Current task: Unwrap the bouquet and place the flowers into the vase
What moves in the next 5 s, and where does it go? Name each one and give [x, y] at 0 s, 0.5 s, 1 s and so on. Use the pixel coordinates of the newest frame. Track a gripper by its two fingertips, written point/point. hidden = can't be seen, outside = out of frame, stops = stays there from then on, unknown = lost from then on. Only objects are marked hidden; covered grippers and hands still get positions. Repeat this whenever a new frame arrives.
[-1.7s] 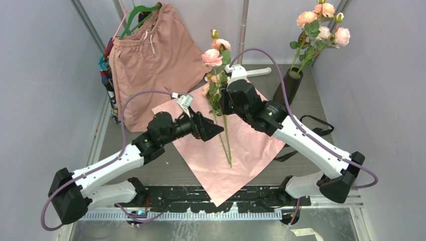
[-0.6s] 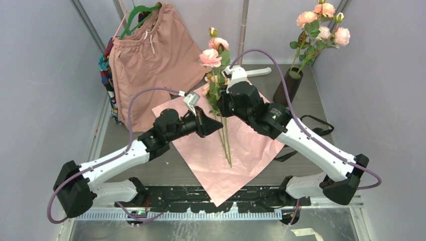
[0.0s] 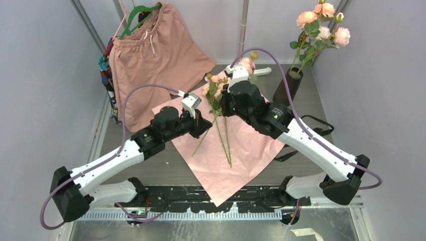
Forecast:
pink rose stem: [228, 95] [231, 116] [233, 125] [233, 125] [233, 125] [233, 125] [232, 124] [230, 124] [229, 124] [222, 115] [241, 73]
robot's left gripper: [212, 124]/[212, 124] [210, 122]/[211, 123] [184, 122]/[200, 130] [173, 127]/[191, 132] [173, 129]/[190, 135] stops
robot's right gripper: [220, 102]/[220, 102] [220, 108]/[238, 107] [216, 116]/[227, 117] [212, 118]/[222, 121] [217, 126]/[227, 130] [218, 126]/[226, 130] [220, 124]/[226, 128] [221, 128]/[228, 131] [223, 131]/[224, 131] [220, 126]/[221, 126] [226, 86]/[227, 86]

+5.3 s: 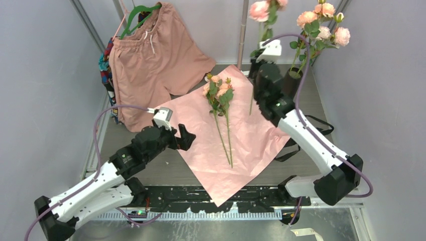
pink rose stem: [262, 40] [279, 23] [289, 16] [296, 15] [299, 18] [300, 24] [301, 31] [295, 42] [291, 49] stops
robot's left gripper: [177, 130]/[195, 135] [185, 127]/[203, 131] [184, 120]/[203, 124] [185, 121]/[204, 125] [186, 120]/[204, 124] [187, 120]/[205, 124] [189, 119]/[207, 123] [190, 119]/[208, 124] [191, 119]/[209, 123] [197, 117]/[215, 121] [198, 118]/[216, 116]
robot's right gripper: [256, 58]/[258, 58] [282, 19]/[284, 19] [289, 14]/[290, 14] [295, 14]/[297, 14] [298, 26]/[299, 26] [295, 34]/[297, 34] [296, 37]/[298, 37] [291, 45]/[300, 45] [287, 47]/[299, 47] [288, 39]/[300, 38] [236, 68]/[246, 65]

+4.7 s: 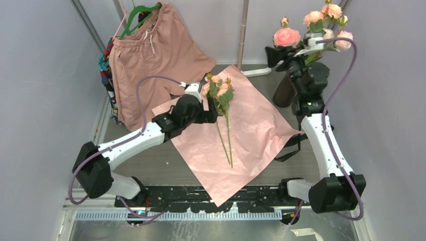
large peach rose stem: [225, 112] [225, 112] [225, 112] [225, 112] [225, 112] [225, 112] [226, 113] [226, 97] [227, 79] stops
robot's left gripper: [199, 112]/[218, 113] [198, 119]/[216, 115] [205, 122]/[221, 116] [204, 125]/[219, 120] [191, 128]/[206, 121] [187, 128]/[203, 121] [187, 128]/[202, 122] [203, 126]/[217, 123] [222, 117]/[229, 117] [228, 120]/[228, 120] [222, 118]/[222, 118]
robot's right gripper: [266, 47]/[277, 46] [234, 75]/[245, 73] [230, 81]/[239, 81] [233, 88]/[240, 89] [226, 111]/[232, 111] [222, 118]/[229, 118] [225, 120]/[226, 120] [225, 104]/[226, 104] [224, 89]/[225, 89] [224, 92]/[225, 92] [220, 96]/[226, 96]

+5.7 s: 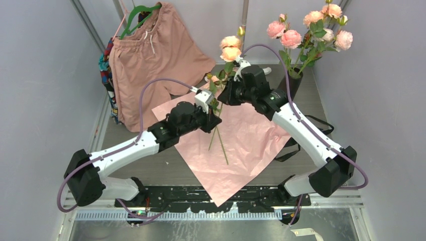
large peach rose stem: [225, 77] [227, 73] [228, 70] [253, 56] [289, 37] [308, 21] [311, 24] [310, 36] [307, 44] [306, 47] [306, 49]
robot's left gripper: [220, 119]/[221, 119] [219, 119]/[220, 119] [216, 116]/[223, 120] [205, 127]/[218, 135] [205, 131]/[219, 139] [204, 130]/[219, 139] [204, 130]/[219, 139] [202, 129]/[217, 138] [201, 129]/[216, 138] [202, 127]/[218, 132] [196, 114]/[213, 111]
robot's right gripper: [219, 98]/[221, 98] [219, 99]/[221, 99] [222, 98]/[223, 98] [238, 82]/[239, 81] [288, 53]/[289, 53] [305, 35]/[306, 36] [316, 28]/[317, 29] [306, 47]/[307, 47] [291, 54]/[309, 58] [301, 41]/[321, 47] [279, 47]/[298, 50]

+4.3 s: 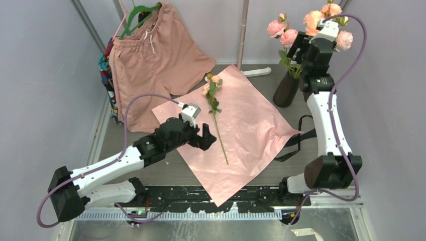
small peach rose stem: [215, 111] [215, 111] [215, 111] [215, 111] [223, 112] [231, 109] [232, 100] [237, 99] [240, 95] [241, 90] [242, 83]
robot's left gripper: [200, 130]/[216, 138] [194, 116]/[211, 114] [202, 117]/[216, 114] [212, 115]/[218, 113] [217, 117]/[218, 117] [231, 114]/[232, 114] [226, 108]/[227, 108] [232, 107]/[233, 107] [234, 100]/[235, 100] [235, 101]/[236, 101] [227, 100]/[240, 106]
robot's right gripper: [295, 46]/[315, 51] [295, 42]/[315, 47] [257, 68]/[275, 66] [250, 80]/[267, 78] [250, 80]/[266, 78] [235, 88]/[251, 87] [231, 92]/[247, 92] [229, 94]/[239, 94] [231, 91]/[240, 92] [235, 92]/[237, 92] [235, 93]/[236, 93]

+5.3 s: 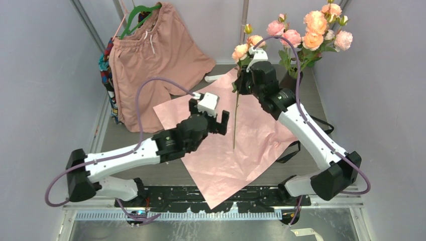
small peach rose stem: [243, 77] [271, 50] [297, 25] [305, 19] [311, 26] [310, 40] [307, 46] [303, 50] [298, 58] [295, 67] [294, 69]
robot's left gripper: [208, 108]/[229, 116] [197, 122]/[217, 129] [193, 124]/[213, 129] [194, 123]/[214, 129] [195, 123]/[215, 129] [195, 123]/[215, 129] [195, 125]/[215, 132] [197, 125]/[217, 131] [190, 117]/[210, 120] [192, 120]/[211, 123] [193, 119]/[212, 121]
robot's right gripper: [237, 82]/[238, 82] [266, 41]/[267, 41] [301, 17]/[302, 17] [309, 8]/[310, 8] [317, 13]/[318, 14] [310, 37]/[311, 37] [295, 36]/[316, 40] [300, 26]/[322, 31] [305, 16]/[328, 21] [274, 25]/[295, 25] [251, 50]/[269, 47]

